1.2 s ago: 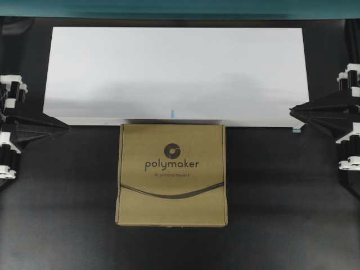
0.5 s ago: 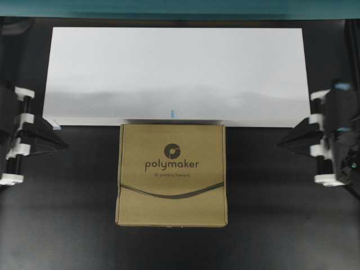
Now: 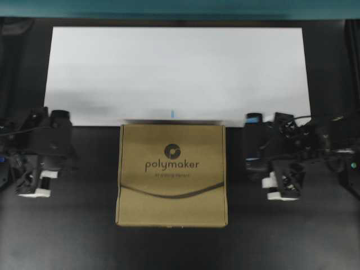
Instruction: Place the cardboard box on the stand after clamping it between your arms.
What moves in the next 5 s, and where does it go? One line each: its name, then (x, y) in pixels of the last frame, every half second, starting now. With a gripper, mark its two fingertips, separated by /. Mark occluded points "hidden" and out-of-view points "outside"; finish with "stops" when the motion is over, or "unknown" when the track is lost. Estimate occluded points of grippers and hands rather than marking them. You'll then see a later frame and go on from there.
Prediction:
brown cardboard box: (172, 175) (172, 175) (171, 175) (169, 172) (167, 158) (167, 136) (171, 115) (176, 92) (178, 75) (179, 69) (179, 67)
left gripper: (76, 151)/(77, 168) (109, 153)/(107, 180) (123, 157)/(121, 184) (120, 155)/(119, 182) (114, 141)/(112, 170) (111, 120)/(110, 150) (117, 96)/(117, 126) (124, 72)/(125, 101) (128, 58)/(129, 86) (125, 56)/(128, 83) (113, 56)/(119, 83)
right gripper: (251, 153)/(251, 171) (226, 155)/(228, 183) (219, 157)/(221, 184) (217, 156)/(218, 183) (222, 141)/(223, 171) (226, 123)/(225, 153) (230, 101)/(228, 130) (232, 78)/(229, 107) (232, 63)/(229, 91) (234, 59)/(232, 86) (244, 62)/(239, 89)

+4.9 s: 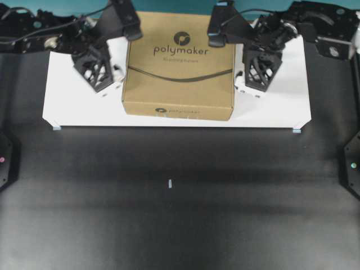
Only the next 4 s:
left gripper: (119, 56)/(124, 82) (89, 59)/(100, 86) (57, 79)/(62, 113) (36, 99)/(35, 137) (35, 107)/(31, 146) (37, 108)/(34, 147) (40, 109)/(36, 147) stops
right gripper: (238, 60)/(235, 87) (266, 72)/(258, 98) (288, 87)/(283, 120) (307, 100)/(306, 134) (312, 103)/(312, 137) (311, 103)/(311, 137) (310, 103)/(309, 137) (308, 103)/(306, 136) (307, 101)/(304, 134)

